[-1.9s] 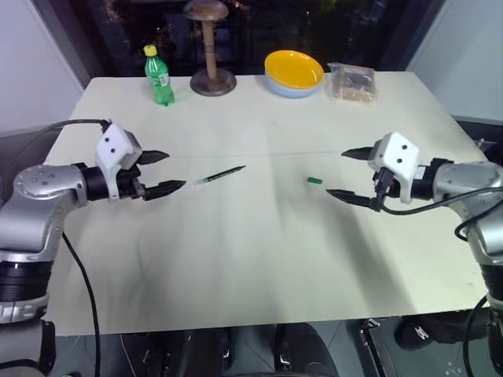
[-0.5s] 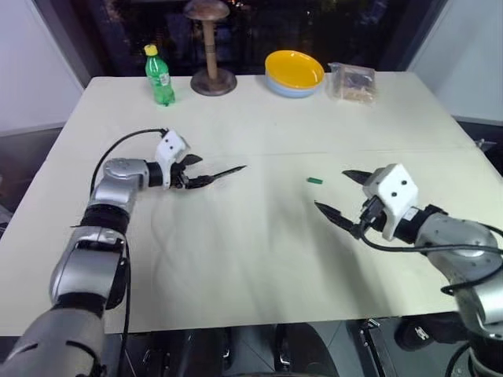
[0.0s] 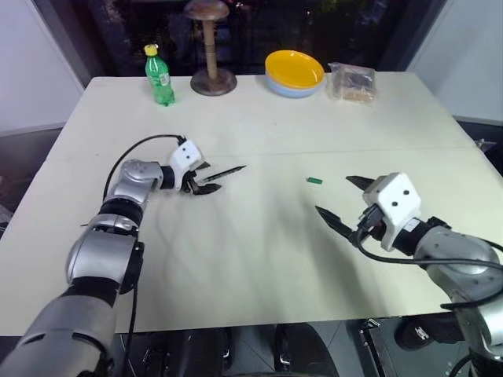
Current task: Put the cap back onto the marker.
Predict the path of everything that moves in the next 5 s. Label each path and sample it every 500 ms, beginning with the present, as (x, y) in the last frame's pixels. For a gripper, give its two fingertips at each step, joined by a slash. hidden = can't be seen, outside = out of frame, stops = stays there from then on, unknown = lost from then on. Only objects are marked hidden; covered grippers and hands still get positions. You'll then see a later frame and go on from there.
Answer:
black marker: (220, 174) (220, 174) (220, 174) (218, 175) (210, 178) (205, 189) (200, 190) (196, 189) (200, 187) (222, 186) (235, 187)
green marker cap: (314, 181) (314, 181) (314, 181) (314, 181) (314, 181) (314, 181) (314, 181) (309, 179) (307, 180) (294, 181) (285, 183)
left gripper: (211, 165)/(222, 186) (214, 164)/(226, 185) (223, 175)/(226, 178) (219, 175)/(222, 178) (210, 177)/(212, 180) (204, 188)/(206, 193) (199, 189)/(201, 194) (196, 188)/(198, 193) (200, 185)/(202, 190) (220, 185)/(221, 189) (232, 185)/(233, 189)
right gripper: (345, 177)/(315, 206) (351, 176)/(318, 204) (361, 177)/(327, 205) (359, 172)/(328, 201) (342, 168)/(322, 193) (324, 169)/(308, 193) (315, 168)/(301, 191) (306, 175)/(302, 183) (303, 177)/(301, 181) (291, 178)/(289, 184) (282, 180)/(280, 186)

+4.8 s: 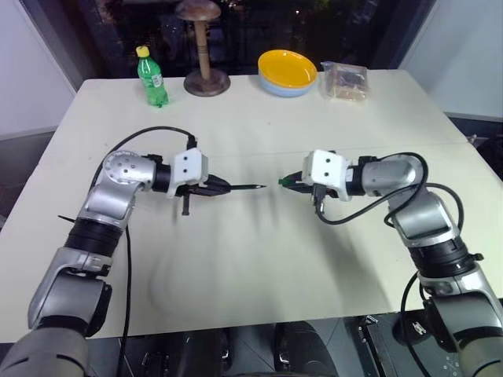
black marker: (234, 187) (236, 186) (238, 185) (238, 185) (239, 185) (239, 184) (238, 183) (236, 182) (235, 182) (221, 188) (200, 196)
green marker cap: (287, 182) (283, 185) (280, 186) (278, 184) (274, 185) (270, 185) (267, 185) (265, 183) (263, 182) (249, 183) (220, 182)
left gripper: (231, 185)/(232, 189) (233, 184)/(234, 188) (234, 184)/(235, 188) (234, 184)/(235, 188) (235, 183)/(235, 187) (236, 183)/(236, 187) (235, 181)/(235, 186) (234, 180)/(234, 185) (232, 180)/(232, 185) (219, 186)/(219, 191) (197, 198)/(199, 202)
right gripper: (284, 178)/(282, 185) (279, 181)/(278, 188) (276, 183)/(274, 190) (274, 181)/(273, 187) (270, 181)/(269, 188) (266, 181)/(265, 188) (263, 181)/(262, 188) (261, 180)/(260, 186) (260, 178)/(259, 185) (265, 171)/(263, 197) (277, 172)/(270, 211)

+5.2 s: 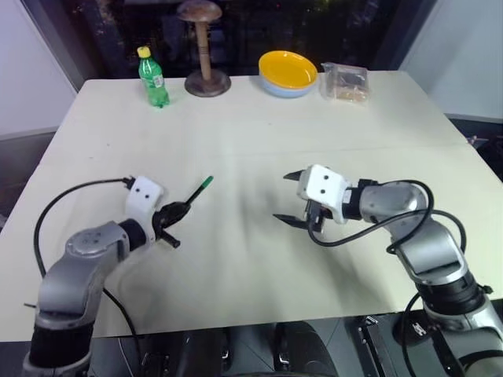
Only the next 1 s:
black marker: (191, 200) (181, 214) (171, 228)
green marker cap: (207, 181) (196, 194) (185, 207)
left gripper: (188, 203)/(191, 207) (172, 211)/(191, 218) (156, 219)/(190, 229)

